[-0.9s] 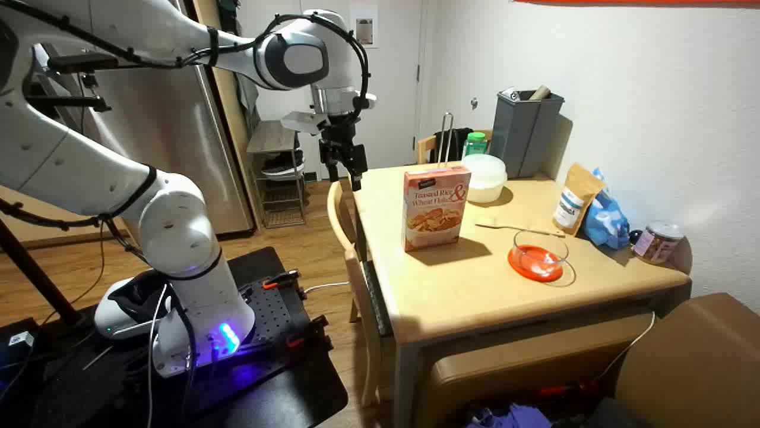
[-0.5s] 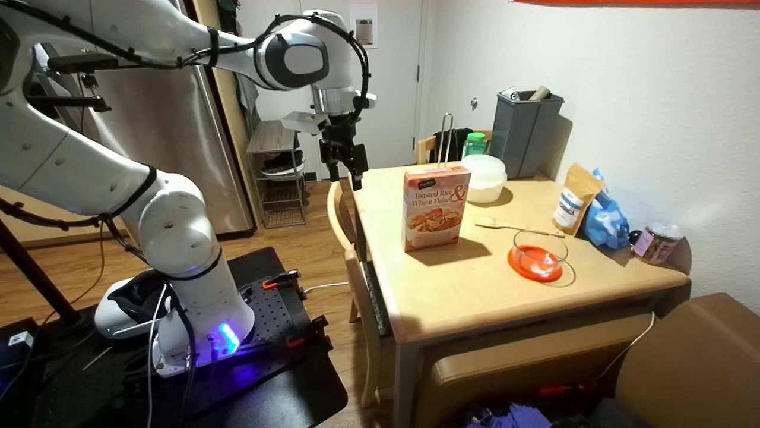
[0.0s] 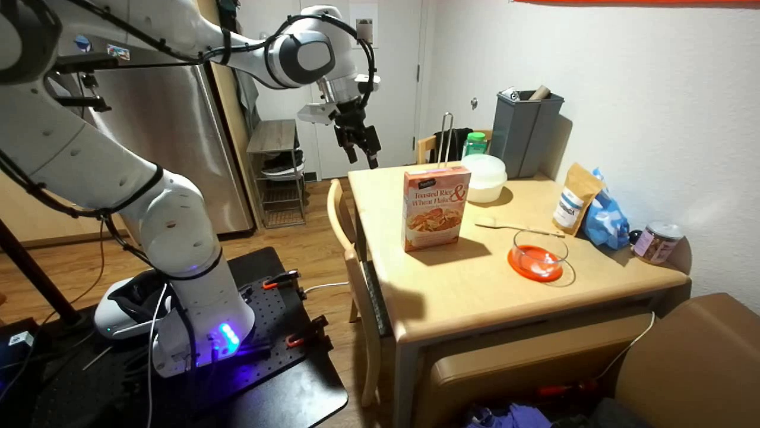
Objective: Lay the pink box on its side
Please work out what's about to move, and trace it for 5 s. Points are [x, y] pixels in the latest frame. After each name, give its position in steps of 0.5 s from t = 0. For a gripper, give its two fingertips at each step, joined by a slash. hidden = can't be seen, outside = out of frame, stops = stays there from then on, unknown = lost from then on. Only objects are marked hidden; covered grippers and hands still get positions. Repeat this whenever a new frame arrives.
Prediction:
gripper: [374, 167]/[355, 162] [375, 141]/[362, 139] [384, 136]/[378, 135] [392, 154]/[389, 150] [400, 176]/[396, 167] [405, 179]/[396, 168] [406, 171]/[393, 160] [408, 174]/[399, 162] [426, 176]/[418, 164] [428, 185]/[419, 172] [426, 197]/[421, 187]

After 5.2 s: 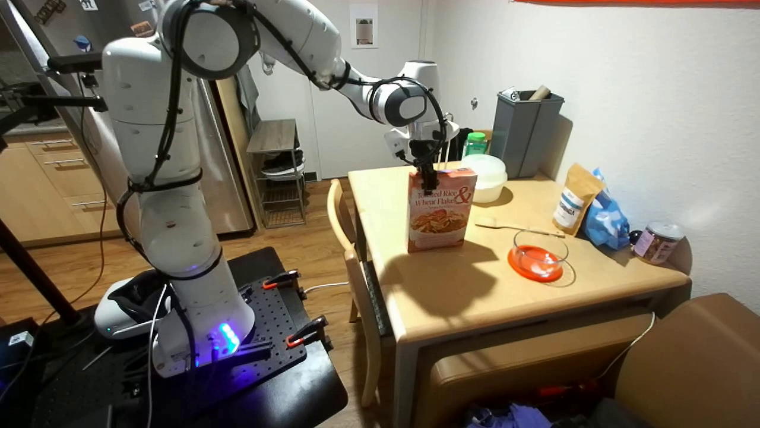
pink cereal box: [441, 210] [461, 195] [457, 210] [450, 224] [444, 228] [440, 230] [438, 234] [437, 235] [438, 235] [436, 246] [436, 247]
gripper: [429, 196]/[425, 189] [445, 181]/[441, 177] [441, 186]/[438, 184] [429, 205]/[426, 205] [425, 205]/[422, 206] [423, 205]/[418, 207] [415, 213]/[406, 214] [413, 217]/[404, 218] [415, 211]/[406, 212] [415, 197]/[405, 196] [410, 168]/[401, 163]

